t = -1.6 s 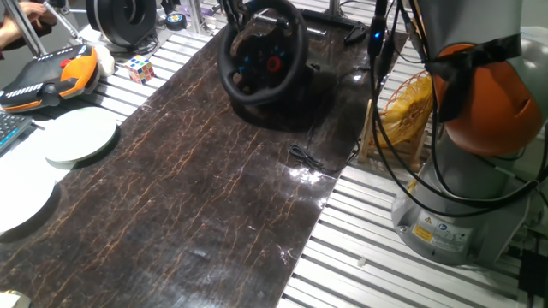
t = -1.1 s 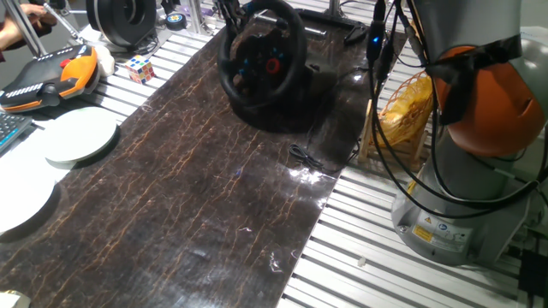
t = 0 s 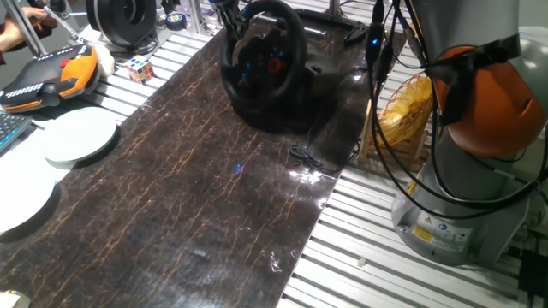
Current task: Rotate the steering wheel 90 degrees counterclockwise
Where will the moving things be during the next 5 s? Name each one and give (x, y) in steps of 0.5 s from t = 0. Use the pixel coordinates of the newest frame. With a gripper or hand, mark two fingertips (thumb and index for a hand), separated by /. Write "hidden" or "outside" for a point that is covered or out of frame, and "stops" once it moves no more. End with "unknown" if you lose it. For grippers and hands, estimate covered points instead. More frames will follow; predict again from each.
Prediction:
black robot gripper: (237, 39)/(241, 33) (236, 40)/(240, 34) (235, 41)/(239, 35) (236, 42)/(241, 35) (241, 41)/(246, 34) (243, 33)/(248, 27) (245, 24)/(250, 18) (248, 20)/(253, 14) (249, 19)/(255, 13) stops
human hand: (42, 16)/(47, 12) (42, 17)/(47, 13) (42, 18)/(47, 13) (42, 17)/(47, 13) (42, 16)/(47, 12) (43, 12)/(48, 8) (44, 8)/(49, 4) (46, 7)/(51, 3) stops

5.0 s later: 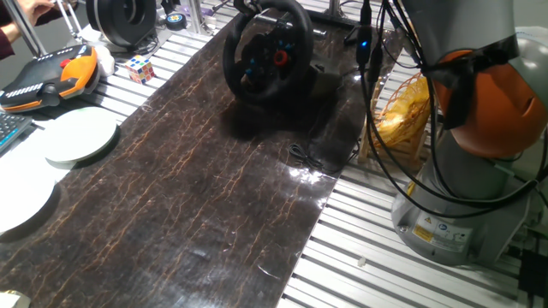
black robot gripper: (252, 17)/(257, 11) (251, 18)/(257, 12) (250, 20)/(256, 14) (248, 23)/(254, 18) (246, 26)/(252, 21) (246, 28)/(252, 23) (245, 30)/(251, 25) (245, 32)/(251, 26) (244, 33)/(250, 27) stops
human hand: (49, 6)/(55, 2) (48, 7)/(54, 2) (48, 7)/(54, 3) (47, 9)/(53, 5) (46, 10)/(52, 6) (46, 12)/(52, 7) (46, 13)/(52, 9) stops

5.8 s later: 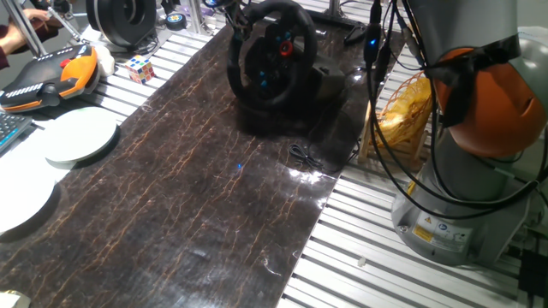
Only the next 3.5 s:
black robot gripper: (242, 40)/(248, 34) (243, 39)/(250, 33) (243, 38)/(252, 32) (239, 31)/(247, 25) (235, 25)/(242, 18) (232, 21)/(239, 14) (235, 25)/(244, 16) (235, 27)/(245, 19)

